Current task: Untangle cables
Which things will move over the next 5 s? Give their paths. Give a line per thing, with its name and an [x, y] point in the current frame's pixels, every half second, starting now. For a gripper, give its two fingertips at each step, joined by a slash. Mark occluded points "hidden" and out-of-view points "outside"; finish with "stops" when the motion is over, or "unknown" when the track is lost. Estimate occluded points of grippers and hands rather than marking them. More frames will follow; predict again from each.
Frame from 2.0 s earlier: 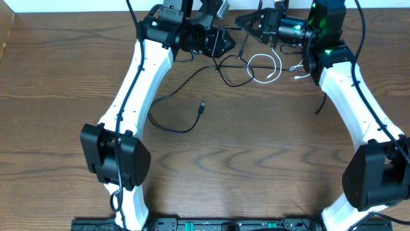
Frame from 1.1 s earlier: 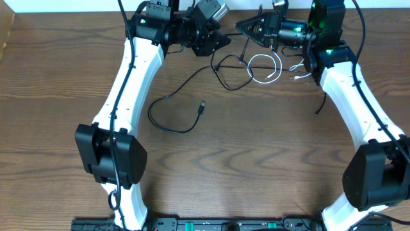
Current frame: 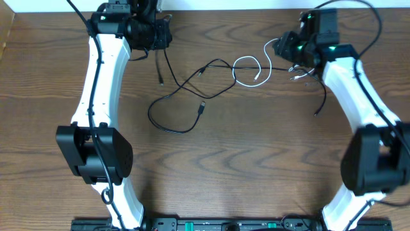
white cable: [272, 65] [272, 65] [277, 63] [278, 67] [279, 72] stops
short black cable: [191, 69] [197, 72] [199, 72] stops
robot's left gripper: [170, 39]/[171, 39] [175, 52]/[176, 52] [175, 57]/[176, 57] stops
robot's right gripper: [274, 46]/[284, 51] [262, 61]/[271, 64] [277, 50]/[277, 50] outside [349, 47]/[357, 54] [287, 81]/[296, 84] [274, 88]/[283, 90] [282, 69]/[294, 71] [279, 80]/[290, 81] [272, 79]/[283, 81] [279, 83]/[279, 83]

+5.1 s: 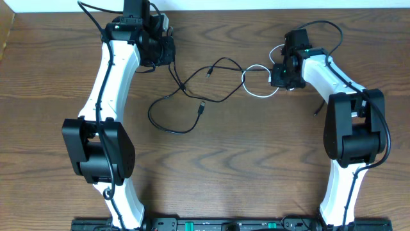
white cable: [277, 74] [279, 84] [283, 95] [264, 105] [263, 106] [261, 107] [261, 106] [277, 97] [356, 55] [375, 57] [393, 59]
robot's right gripper: [279, 84]/[279, 84] [292, 62]/[292, 62] [379, 21]/[379, 21] [325, 36]/[342, 42] [241, 91]/[260, 89] [216, 108]/[231, 103] [223, 109]/[235, 104] [236, 105]/[236, 105] outside outside outside

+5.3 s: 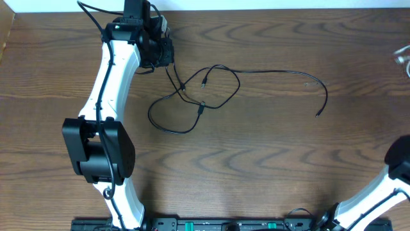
white cable: [405, 60] [390, 60] [382, 60] [382, 60] [382, 60] [382, 60] [382, 60] [381, 60] stops
long black cable: [226, 96] [226, 96] [226, 96] [226, 96] [226, 96] [229, 84] [290, 76] [383, 89] [392, 112] [384, 165] [382, 172]
short black cable: [199, 76] [199, 76] [198, 76] [196, 74] [194, 73] [192, 70] [182, 70] [173, 70] [180, 65] [194, 55] [193, 53]
robot's left gripper: [169, 59]/[170, 59] [169, 58]/[170, 58] [172, 53]/[173, 53] [169, 52]/[169, 51] [169, 53]/[170, 53] [165, 56]/[166, 56] [146, 58]/[147, 58] [138, 60]/[139, 59] [174, 42]/[174, 41] [189, 16]/[189, 15] [189, 13]/[189, 12]
robot's right gripper: outside [399, 28]/outside [273, 43]/[302, 39] [250, 80]/[266, 65] [246, 77]/[257, 65] [253, 77]/[253, 77] outside outside [402, 1]/outside [229, 31]/[247, 20] [181, 43]/[190, 34]

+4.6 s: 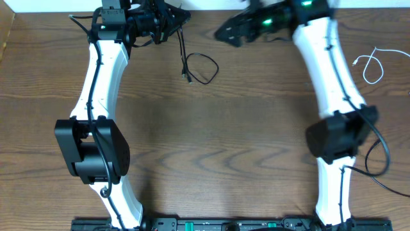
short black cable: [195, 54] [193, 52] [228, 49] [337, 44] [387, 66] [375, 61] stops
robot's left gripper: [189, 16]/[189, 15] [189, 13]/[189, 12] [173, 20]/[178, 0] [148, 51]/[165, 38] [135, 53]/[156, 44] [125, 59]/[150, 50] stops
robot's right gripper: [216, 35]/[232, 25] [179, 42]/[185, 35] [206, 37]/[206, 37] outside outside [386, 19]/outside [293, 55]/[328, 54] [268, 69]/[304, 59] [246, 54]/[280, 32] [299, 94]/[342, 79] [298, 127]/[336, 118]

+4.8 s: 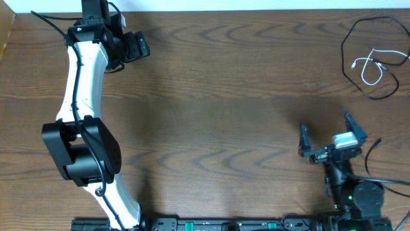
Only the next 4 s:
robot's left gripper: [125, 59]/[149, 50] [125, 59]/[149, 50] [125, 59]/[149, 50] [125, 59]/[149, 50] [78, 39]/[113, 29] [84, 94]/[118, 85] [102, 130]/[135, 124] [102, 134]/[137, 129] [102, 134]/[137, 129]
robot's right gripper: [302, 121]/[342, 111] [294, 133]/[330, 125] stops

